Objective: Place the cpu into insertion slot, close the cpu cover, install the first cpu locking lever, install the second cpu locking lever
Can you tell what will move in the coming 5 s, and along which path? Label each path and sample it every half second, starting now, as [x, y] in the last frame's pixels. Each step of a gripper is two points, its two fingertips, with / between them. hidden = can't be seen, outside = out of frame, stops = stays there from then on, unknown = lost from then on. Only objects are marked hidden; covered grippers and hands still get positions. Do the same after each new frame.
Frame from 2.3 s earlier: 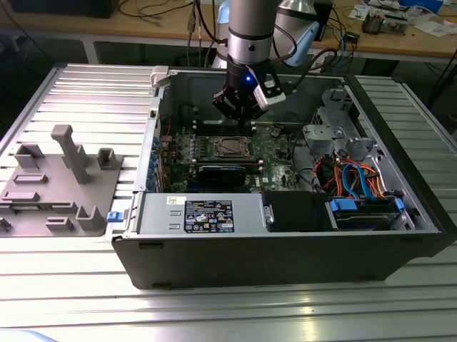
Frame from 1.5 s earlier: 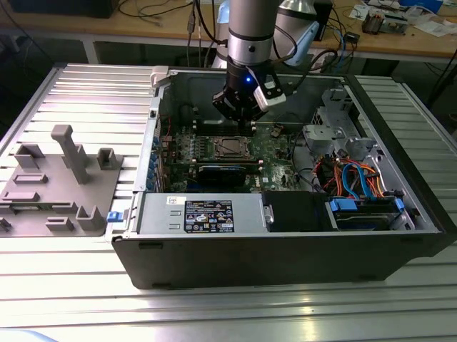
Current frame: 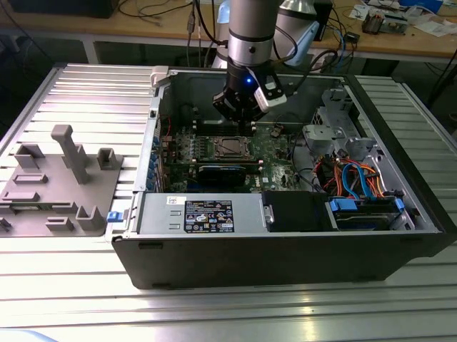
gripper: [241, 136]/[241, 136] [242, 138]/[241, 138] [242, 138]/[241, 138] [242, 138]/[241, 138] [242, 139]/[241, 139] [242, 142]/[242, 142] [242, 143]/[241, 143] [239, 144]/[239, 144] [239, 147]/[238, 147] [235, 149]/[235, 149] [230, 149]/[229, 149]

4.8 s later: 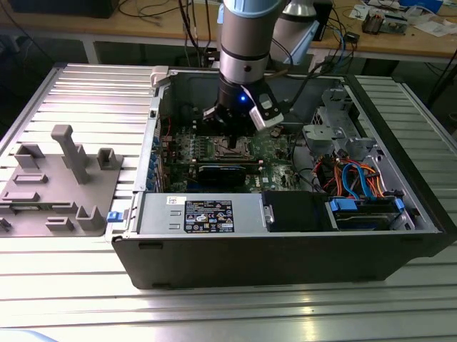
gripper: [233, 148]/[233, 148] [228, 150]/[228, 150] [226, 152]/[226, 152] [225, 154]/[225, 154] [224, 155]/[223, 155] [221, 154]/[221, 154] [221, 157]/[220, 157] [219, 158]/[219, 158] [219, 158]/[219, 158] [217, 159]/[217, 159] [215, 161]/[215, 161]

